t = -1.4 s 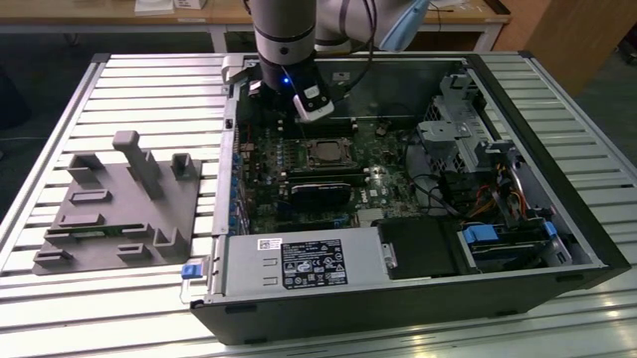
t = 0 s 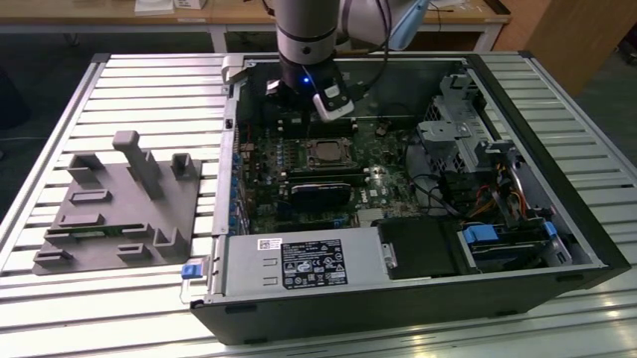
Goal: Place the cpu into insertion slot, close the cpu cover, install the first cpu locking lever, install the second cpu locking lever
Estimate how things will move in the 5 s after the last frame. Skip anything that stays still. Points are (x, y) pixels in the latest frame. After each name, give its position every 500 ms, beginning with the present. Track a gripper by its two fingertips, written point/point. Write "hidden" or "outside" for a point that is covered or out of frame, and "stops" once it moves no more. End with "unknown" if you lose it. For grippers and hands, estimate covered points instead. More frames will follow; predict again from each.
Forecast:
first metal cpu locking lever: (309, 127) (312, 128) (315, 129) (319, 130) (322, 131) stops
gripper: (307, 127)/(307, 127) (317, 126)/(317, 126) (322, 126)/(322, 126) (322, 126)/(322, 126) (324, 127)/(324, 127) (326, 130)/(326, 130) (327, 133)/(327, 133) (327, 135)/(327, 135) stops

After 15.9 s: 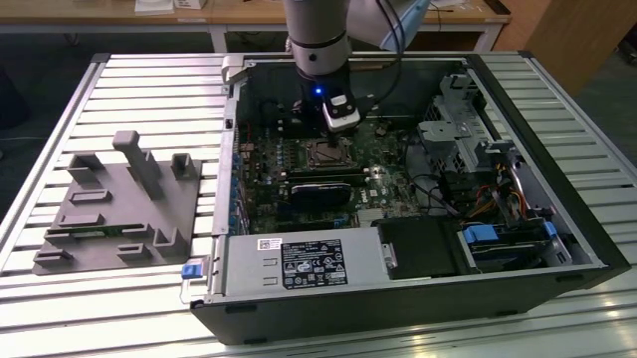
gripper: (334, 150)/(333, 150) (330, 152)/(330, 152) (330, 152)/(330, 152) (331, 147)/(330, 147) (331, 145)/(331, 145) (332, 147)/(332, 147) (333, 151)/(333, 151) (334, 155)/(334, 155) (335, 159)/(335, 159) stops

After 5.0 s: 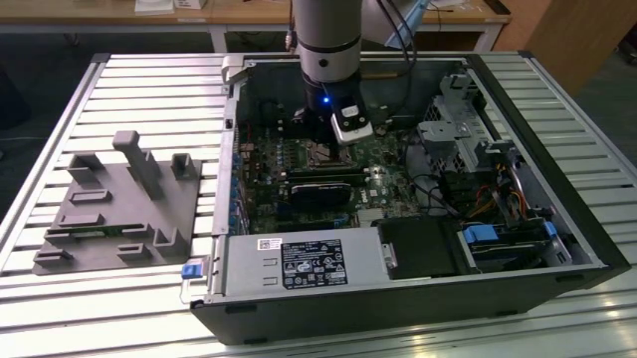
gripper: (336, 163)/(336, 163) (335, 163)/(335, 163) (334, 165)/(334, 165) (330, 168)/(329, 168) (327, 170)/(326, 170) (324, 172)/(324, 172) (319, 173)/(319, 173) stops

